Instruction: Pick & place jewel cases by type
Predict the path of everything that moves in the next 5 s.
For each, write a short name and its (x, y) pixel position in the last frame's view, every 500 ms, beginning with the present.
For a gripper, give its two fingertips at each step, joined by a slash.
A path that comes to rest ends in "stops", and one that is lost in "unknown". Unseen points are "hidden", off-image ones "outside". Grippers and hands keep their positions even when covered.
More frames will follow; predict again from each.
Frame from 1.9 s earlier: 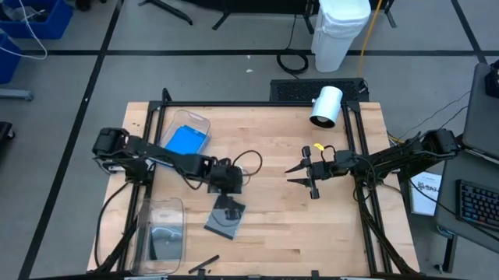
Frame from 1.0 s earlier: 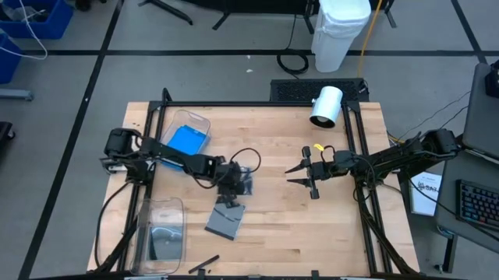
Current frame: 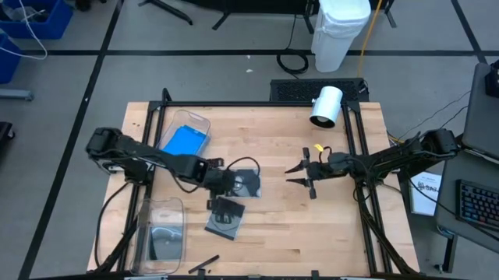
robot's left gripper: (228, 186)/(228, 188) (217, 180)/(218, 189) (225, 178)/(225, 185) (235, 178)/(235, 185) (238, 173)/(238, 181) (239, 172)/(237, 180) (240, 173)/(237, 180) (239, 175)/(235, 182) (238, 179)/(233, 186) stops
robot's right gripper: (285, 179)/(284, 173) (280, 183)/(280, 174) (272, 190)/(272, 182) (269, 190)/(268, 181) (269, 190)/(268, 182) (268, 190)/(268, 182) (268, 190)/(268, 182) (268, 190)/(268, 181) (268, 190)/(267, 181) (267, 186)/(267, 178) (265, 184)/(265, 174)

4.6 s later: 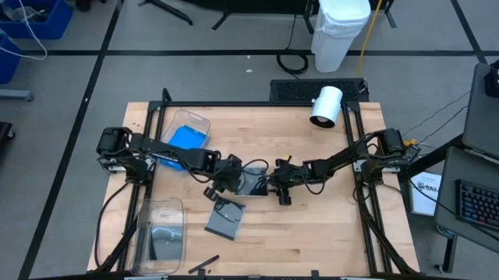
dark jewel case: (251, 181) (249, 181) (237, 179) (224, 177) (226, 177) (226, 177) (235, 182) (241, 184) (246, 185) stops
gray jewel case with black spine: (225, 219) (225, 219) (225, 219) (225, 219) (225, 219) (225, 219) (225, 219) (224, 225) (223, 232) stops
robot's left gripper: (237, 180)/(233, 186) (236, 180)/(231, 186) (286, 163)/(283, 172) (256, 155)/(254, 162) (215, 160)/(214, 168) (205, 153)/(204, 160) (214, 173)/(213, 180) (224, 181)/(225, 189) (234, 179)/(233, 189) stops

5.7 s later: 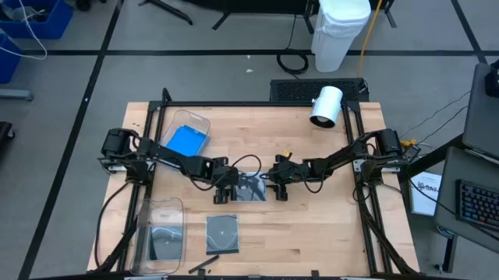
dark jewel case: (248, 187) (254, 188) (260, 189) (254, 199) (246, 213) (237, 226) stops
robot's left gripper: (234, 176)/(234, 189) (234, 174)/(233, 187) (251, 170)/(249, 183) (276, 170)/(274, 185) (253, 178)/(250, 192) (245, 183)/(245, 198) (238, 194)/(239, 209) (233, 200)/(233, 215) stops
robot's right gripper: (264, 185)/(264, 175) (264, 185)/(264, 175) (264, 185)/(264, 175) (262, 186)/(262, 176) (264, 201)/(261, 190) (262, 219)/(258, 210) (257, 212)/(253, 206) (269, 226)/(262, 222) (257, 231)/(251, 226) (256, 230)/(250, 224) (248, 228)/(248, 227)

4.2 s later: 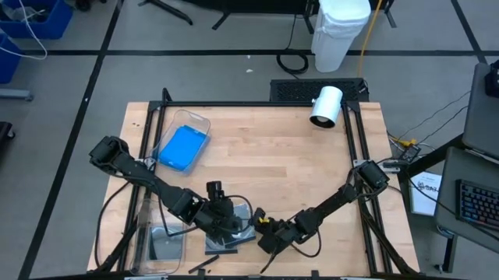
dark jewel case: (236, 226) (235, 225) (234, 223) (233, 221) (233, 220) (235, 220) (236, 221) (240, 225) (241, 224) (243, 219) (243, 211)
robot's left gripper: (231, 200)/(232, 214) (230, 201)/(232, 215) (231, 199)/(233, 213) (216, 208)/(217, 223) (206, 219)/(214, 229) (214, 218)/(222, 227) (218, 224)/(226, 231) (230, 233)/(232, 235) (235, 232)/(235, 233) (226, 225)/(227, 226) (234, 212)/(234, 213)
robot's right gripper: (255, 227)/(250, 221) (254, 228)/(248, 222) (246, 229)/(246, 229) (247, 230)/(247, 230) (247, 230)/(247, 230) (247, 230)/(247, 230) (247, 230)/(247, 230) (246, 231)/(246, 231) (255, 233)/(255, 233) (278, 227)/(278, 227) (282, 208)/(282, 208)

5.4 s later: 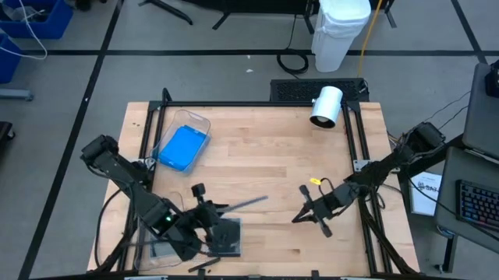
dark jewel case: (242, 205) (222, 186) (221, 178) (227, 203) (238, 196) (243, 190) (243, 215) (270, 184) (267, 165) (267, 189) (259, 215)
robot's left gripper: (231, 206)/(232, 207) (221, 192)/(221, 193) (219, 186)/(220, 187) (226, 198)/(225, 199) (236, 192)/(236, 193) (243, 175)/(243, 176) (240, 206)/(239, 207) (261, 179)/(261, 180) (257, 162)/(257, 163) (259, 188)/(259, 189) (251, 224)/(250, 225)
robot's right gripper: (291, 222)/(291, 222) (307, 195)/(307, 195) (306, 191)/(306, 191) (305, 189)/(305, 189) (303, 180)/(303, 180) (301, 176)/(301, 176) stops

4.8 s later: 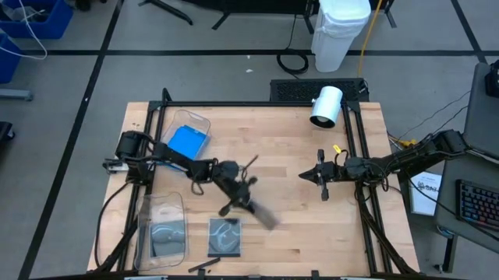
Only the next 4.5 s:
dark jewel case: (262, 214) (255, 217) (231, 184) (211, 168) (207, 159) (207, 191) (191, 232) (165, 237) stops
robot's left gripper: (256, 210)/(255, 211) (254, 213)/(253, 214) (230, 186)/(229, 187) (211, 172)/(211, 173) (208, 165)/(208, 166) (207, 191)/(207, 193) (170, 234)/(170, 235) (140, 245)/(141, 246) (146, 244)/(147, 246) (151, 235)/(155, 241)

